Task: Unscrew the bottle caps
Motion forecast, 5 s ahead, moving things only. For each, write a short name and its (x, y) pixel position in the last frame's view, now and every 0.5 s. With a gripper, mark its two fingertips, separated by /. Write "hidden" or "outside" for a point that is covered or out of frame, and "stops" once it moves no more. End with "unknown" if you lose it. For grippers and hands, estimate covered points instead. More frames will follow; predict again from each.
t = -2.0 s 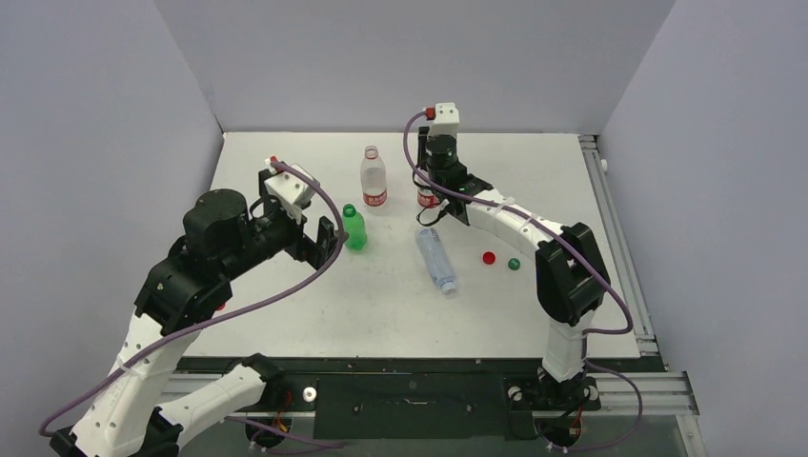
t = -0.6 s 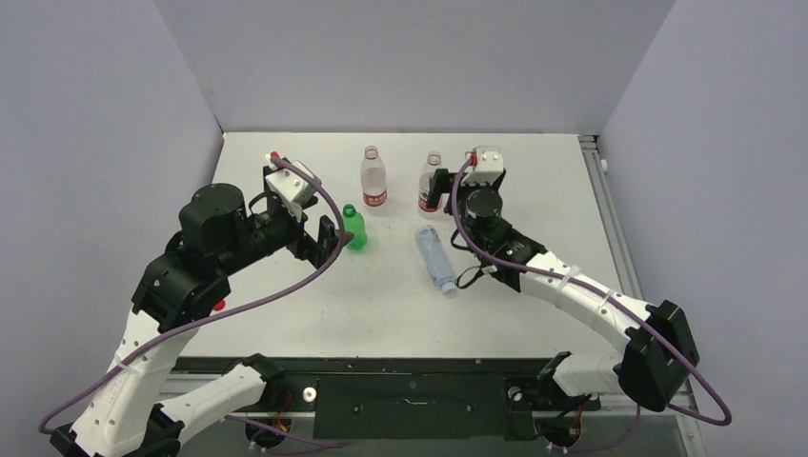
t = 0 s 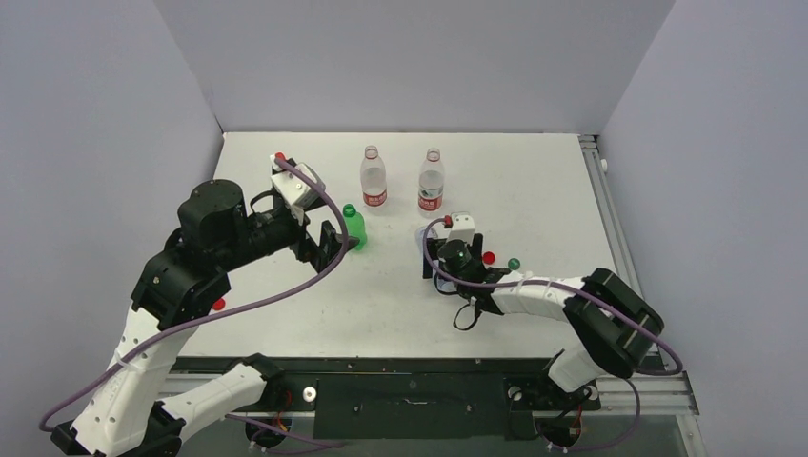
clear bluish plastic bottle: (436, 259) (436, 259) (412, 237) (384, 243) (363, 255) (354, 250) (345, 227) (349, 213) (353, 200) (357, 216) (362, 222)
white bottle cap: hidden hidden (432, 276) (422, 286) (407, 293) (403, 278) hidden hidden hidden (371, 169) (380, 176)
robot's left gripper: (329, 200)/(358, 236) (330, 202)/(357, 241) (336, 219)/(351, 270) (359, 241)/(359, 266) (372, 239)/(373, 252) (365, 233)/(366, 241) (352, 199)/(365, 220) (355, 200)/(369, 220) (359, 195)/(373, 213) (372, 212)/(380, 233) (383, 227)/(387, 250)
robot's right gripper: (429, 258)/(459, 257) (425, 267)/(440, 266) (401, 250)/(416, 245) (380, 265)/(392, 256) (354, 278)/(367, 268) (358, 259)/(385, 239) (364, 205)/(399, 187) (358, 174)/(369, 170) (352, 156)/(364, 152) (348, 174)/(356, 164) (355, 191)/(382, 157)

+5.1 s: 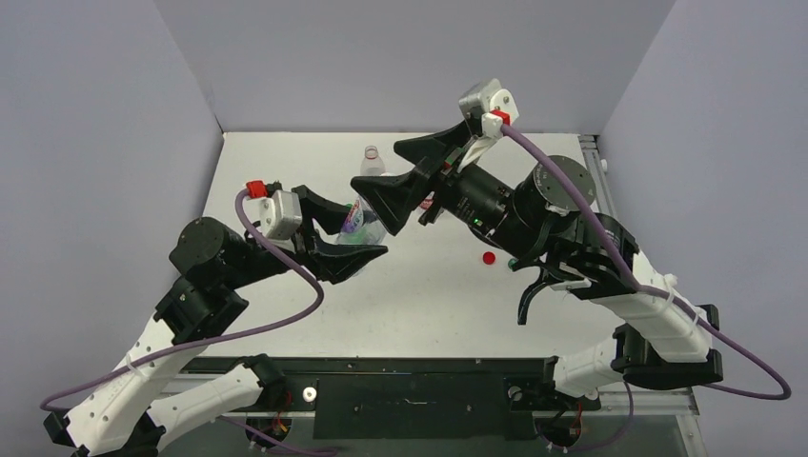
clear bluish plastic bottle: (364, 223) (354, 206) (353, 200) (361, 212) (367, 223) (360, 211) (360, 206) (369, 225) (361, 210) (363, 198) (368, 215)
white bottle cap: (383, 178) hidden (370, 155) (380, 167) (387, 178) hidden hidden (393, 184) (382, 164) (380, 152) (408, 153)
robot's left gripper: (380, 218)/(387, 241) (362, 197)/(375, 216) (360, 195)/(373, 215) (369, 204)/(379, 224) (385, 232)/(387, 255) (372, 201)/(383, 222) (367, 198)/(379, 218) (388, 228)/(391, 251) (373, 200)/(383, 221) (366, 191)/(379, 210) (381, 223)/(388, 245)
robot's right gripper: (353, 180)/(388, 151) (350, 163)/(378, 151) (357, 160)/(371, 154) (359, 166)/(367, 159) (372, 196)/(388, 163) (341, 160)/(376, 144) (355, 162)/(366, 157) (363, 190)/(368, 179) (346, 173)/(382, 150) (363, 154)/(374, 149) (396, 166)/(401, 156)

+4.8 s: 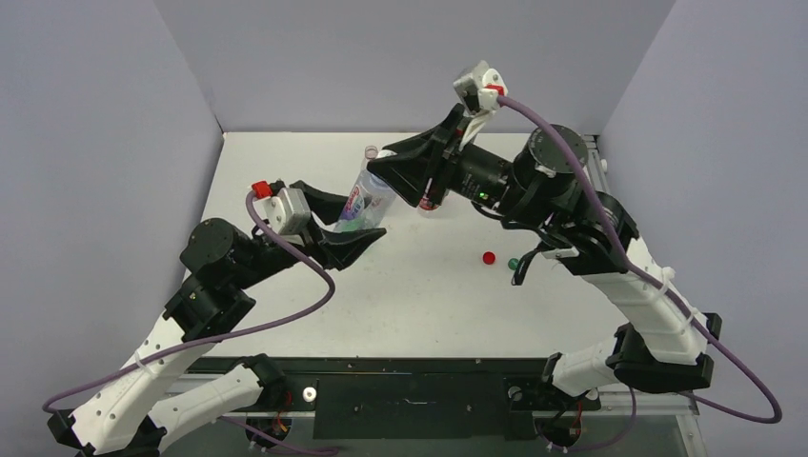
clear bluish plastic bottle: (366, 206) (372, 235) (369, 232) (367, 229) (371, 227) (372, 227) (374, 230) (390, 234) (411, 241) (410, 250) (408, 254)
white bottle cap: (385, 157) (454, 146) hidden hidden (463, 265) (463, 265) (463, 265) (463, 265) hidden hidden hidden
robot's left gripper: (373, 204)/(384, 224) (383, 235)/(388, 257) (374, 232)/(381, 254) (374, 231)/(381, 252) (375, 230)/(383, 250) (381, 230)/(388, 249) (381, 230)/(389, 249) (348, 214)/(374, 248) (279, 189)/(313, 201) (273, 223)/(307, 228) (270, 229)/(303, 229)
robot's right gripper: (371, 161)/(379, 154) (438, 150)/(446, 144) (464, 256)/(472, 256) (462, 262)/(470, 264) (451, 210)/(477, 216) (426, 177)/(446, 159) (357, 211)/(371, 199) (382, 200)/(400, 189) (397, 226)/(414, 220) (398, 230)/(415, 226) (397, 231)/(426, 225)

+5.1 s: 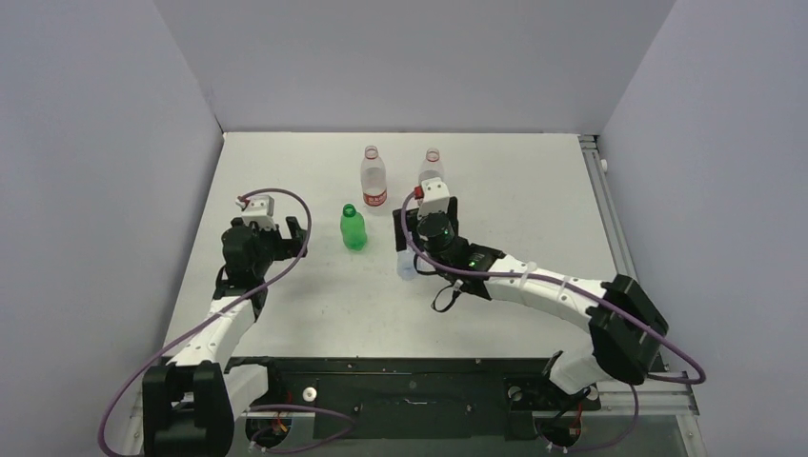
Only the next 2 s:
robot's right gripper: (401, 224)/(432, 219) (514, 187)/(548, 201) (569, 227)/(597, 248) (562, 222)/(589, 241) (554, 228)/(584, 244)

